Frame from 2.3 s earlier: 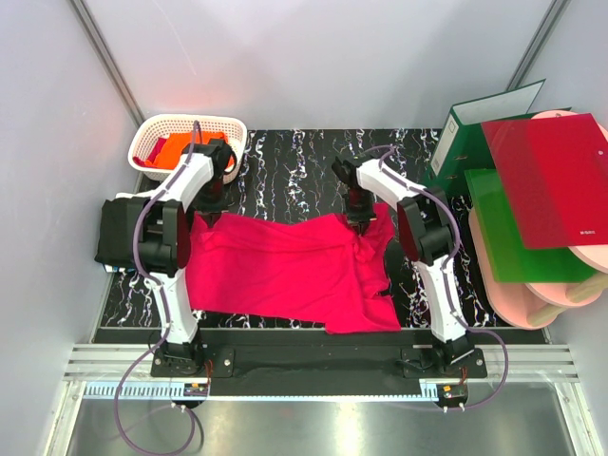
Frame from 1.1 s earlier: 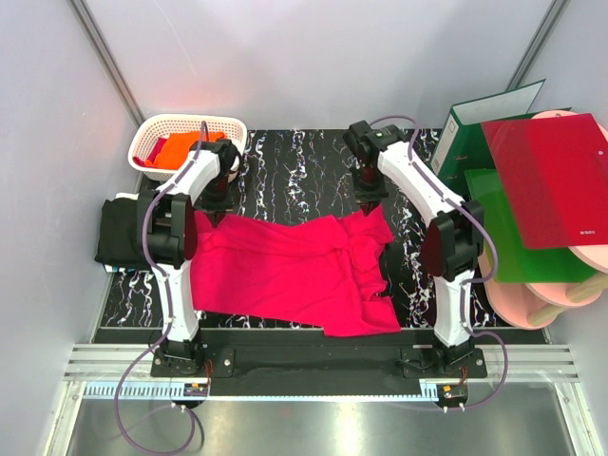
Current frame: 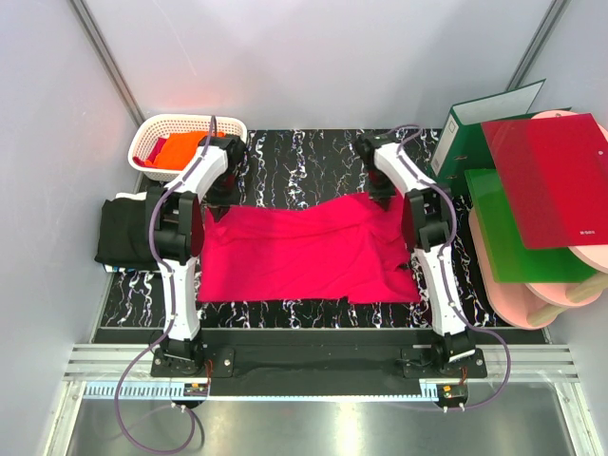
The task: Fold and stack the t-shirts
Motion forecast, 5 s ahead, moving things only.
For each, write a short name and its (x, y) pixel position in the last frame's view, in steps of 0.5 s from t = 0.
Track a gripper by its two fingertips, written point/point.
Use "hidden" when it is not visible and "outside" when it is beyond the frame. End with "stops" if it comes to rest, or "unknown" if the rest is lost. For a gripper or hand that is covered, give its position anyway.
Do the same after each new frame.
crimson t-shirt: (310, 251) (323, 245) (325, 243) (325, 243) (325, 243) (325, 243) (325, 243) (325, 243) (324, 244) stops
robot's left gripper: (216, 220)/(217, 221) (206, 211)/(235, 210) (229, 233)/(251, 228) (233, 224)/(233, 224) (211, 218)/(239, 214) (234, 225)/(234, 225) (217, 223)/(243, 218) (224, 227)/(242, 223) (229, 221)/(229, 221) (203, 250)/(232, 248) (223, 211)/(223, 211)
robot's right gripper: (388, 210)/(388, 210) (391, 201)/(391, 201) (385, 188)/(386, 188) (385, 194)/(385, 194) (383, 194)/(383, 194) (381, 196)/(382, 196) (380, 199)/(381, 199) (380, 201)/(380, 201) stops

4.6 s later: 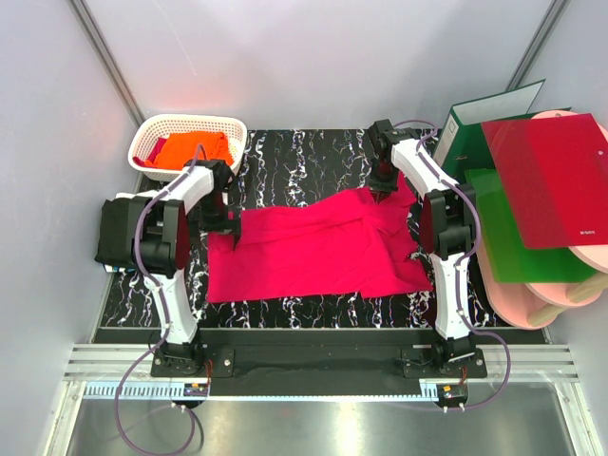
robot's left gripper: (201, 251)/(233, 249) (224, 211)/(224, 211) (229, 243)/(229, 243) (230, 261)/(230, 261) (238, 227)/(238, 227) (237, 259)/(237, 259) (221, 251)/(246, 253) (224, 254)/(242, 256) stops
robot's right gripper: (377, 202)/(378, 202) (375, 202)/(376, 202) (375, 202)/(376, 202) (373, 206)/(374, 206) (362, 206)/(362, 206) (367, 224)/(377, 224) (383, 232)/(408, 234) (381, 240)/(405, 239) (383, 230)/(403, 227) (385, 225)/(397, 224) (386, 220)/(386, 220)

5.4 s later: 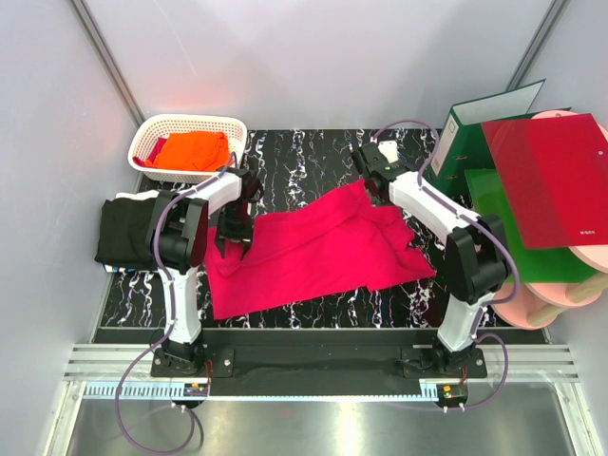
robot's right gripper: (391, 202)/(391, 202) (373, 226)/(400, 224) (370, 230)/(395, 227) (371, 226)/(395, 223) (376, 217)/(399, 216) (377, 219)/(387, 218) (378, 218)/(378, 218) (382, 206)/(382, 206) (383, 212)/(383, 212) (382, 228)/(382, 228) (369, 258)/(398, 254)

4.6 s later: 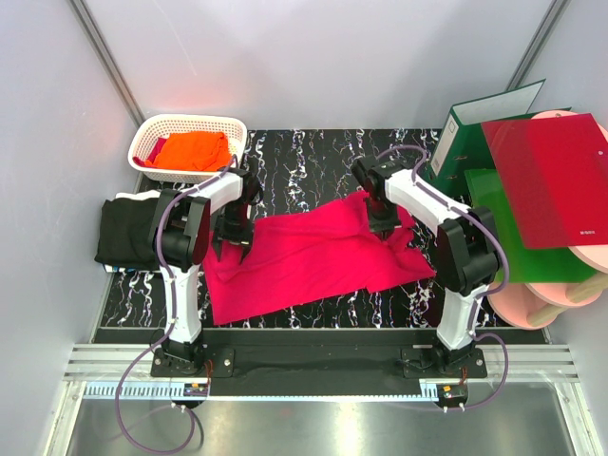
crimson t-shirt: (316, 256) (315, 257) (314, 256) (311, 249) (309, 243) (309, 242) (307, 241) (304, 239) (303, 226) stops
robot's left gripper: (220, 260)/(239, 263) (215, 254)/(242, 258) (228, 246)/(228, 246) (220, 239)/(220, 239) (217, 213)/(232, 215) (190, 252)/(225, 251) (198, 281)/(230, 280) (218, 277)/(218, 277) (219, 239)/(219, 239) (225, 241)/(225, 241) (224, 242)/(224, 242)
robot's right gripper: (384, 240)/(384, 240) (367, 254)/(398, 249) (363, 228)/(393, 224) (363, 209)/(394, 205) (368, 214)/(400, 211) (385, 275)/(418, 276) (383, 290)/(415, 293) (384, 280)/(384, 280) (376, 246)/(376, 246) (365, 225)/(395, 226) (372, 245)/(402, 247)

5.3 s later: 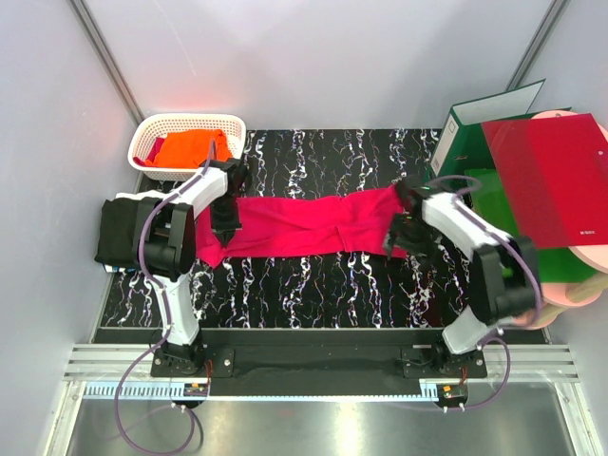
robot's left gripper: (224, 245)/(224, 245) (223, 248)/(223, 248) (223, 248)/(223, 248) (223, 249)/(223, 249) (223, 251)/(223, 251) (219, 260)/(219, 260) (213, 273)/(213, 273) (219, 252)/(219, 252) (210, 234)/(215, 234) (190, 235)/(221, 234) (191, 223)/(224, 222)
robot's right gripper: (392, 257)/(420, 267) (389, 245)/(412, 261) (354, 229)/(381, 230) (341, 245)/(367, 238) (354, 249)/(354, 249) (363, 242)/(363, 242) (365, 273)/(365, 273) (354, 262)/(354, 262) (356, 239)/(356, 239) (358, 205)/(358, 205) (357, 218)/(384, 208)

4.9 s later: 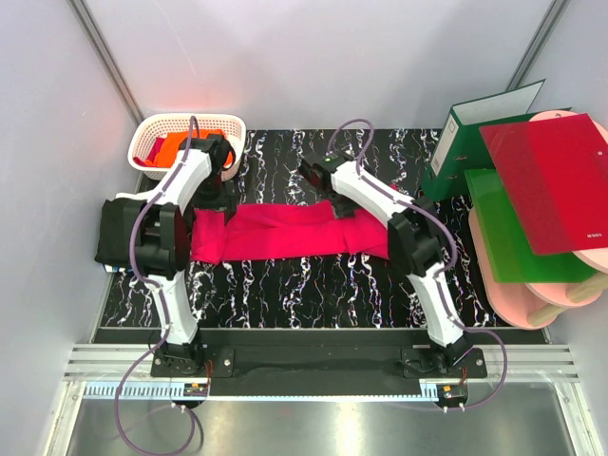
robot's left gripper: (191, 225)/(224, 224) (193, 226)/(226, 225) (194, 229)/(227, 228) (194, 229)/(227, 229) (194, 229)/(227, 229) (200, 229)/(232, 229) (228, 221)/(228, 221) (233, 230)/(233, 230) (241, 253)/(241, 253) (277, 257)/(277, 257) (238, 209)/(269, 210)
robot's right gripper: (357, 215)/(383, 205) (347, 255)/(374, 243) (359, 261)/(371, 252) (367, 247)/(367, 247) (382, 222)/(382, 222) (383, 199)/(407, 193) (382, 229)/(382, 229) (375, 244)/(375, 244) (366, 204)/(366, 204) (358, 177)/(358, 177) (352, 174)/(352, 174)

